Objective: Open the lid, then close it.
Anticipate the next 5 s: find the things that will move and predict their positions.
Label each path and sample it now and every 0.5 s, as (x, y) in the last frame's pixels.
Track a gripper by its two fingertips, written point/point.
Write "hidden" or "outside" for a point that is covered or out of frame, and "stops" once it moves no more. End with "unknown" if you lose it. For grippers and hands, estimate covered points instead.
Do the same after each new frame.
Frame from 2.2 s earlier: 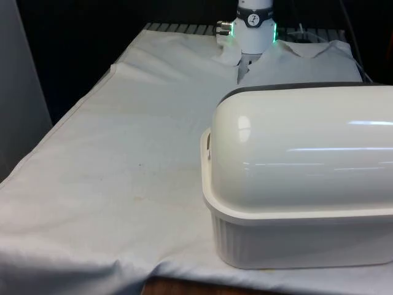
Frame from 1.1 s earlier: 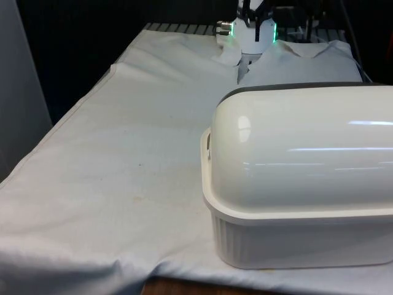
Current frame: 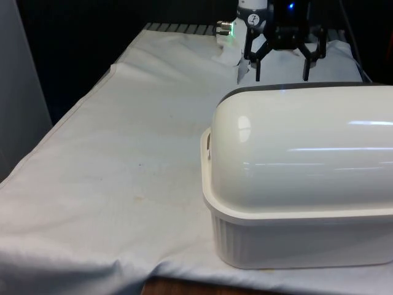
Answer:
black two-finger gripper: (258, 81)/(305, 80) (260, 94)/(301, 93) (274, 99)/(291, 99) (289, 104)/(293, 104) (302, 109)/(306, 109) (305, 106)/(310, 106) (308, 102)/(313, 102) (310, 93)/(315, 93) (313, 86)/(318, 86) (317, 82)/(323, 82) (321, 79)/(327, 79)

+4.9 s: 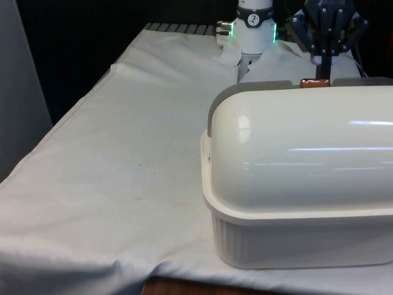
black two-finger gripper: (320, 81)/(325, 81) (325, 74)/(332, 74) (335, 44)/(342, 44) (341, 16)/(349, 16) outside outside (311, 17)/(381, 18) (313, 32)/(372, 36) (323, 51)/(356, 54) (334, 66)/(342, 66) (332, 79)/(340, 79)

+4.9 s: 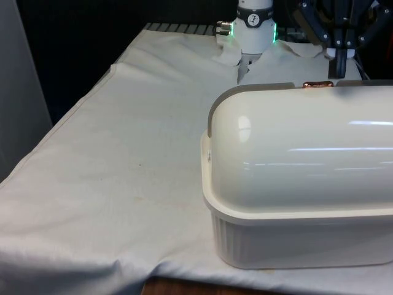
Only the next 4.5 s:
black two-finger gripper: (333, 77)/(340, 77) (331, 87)/(338, 87) (329, 89)/(336, 89) (327, 87)/(332, 87) (320, 87)/(325, 87) (313, 96)/(318, 96) (309, 106)/(314, 106) (303, 112)/(308, 112) (305, 100)/(309, 100) (303, 85)/(308, 85)

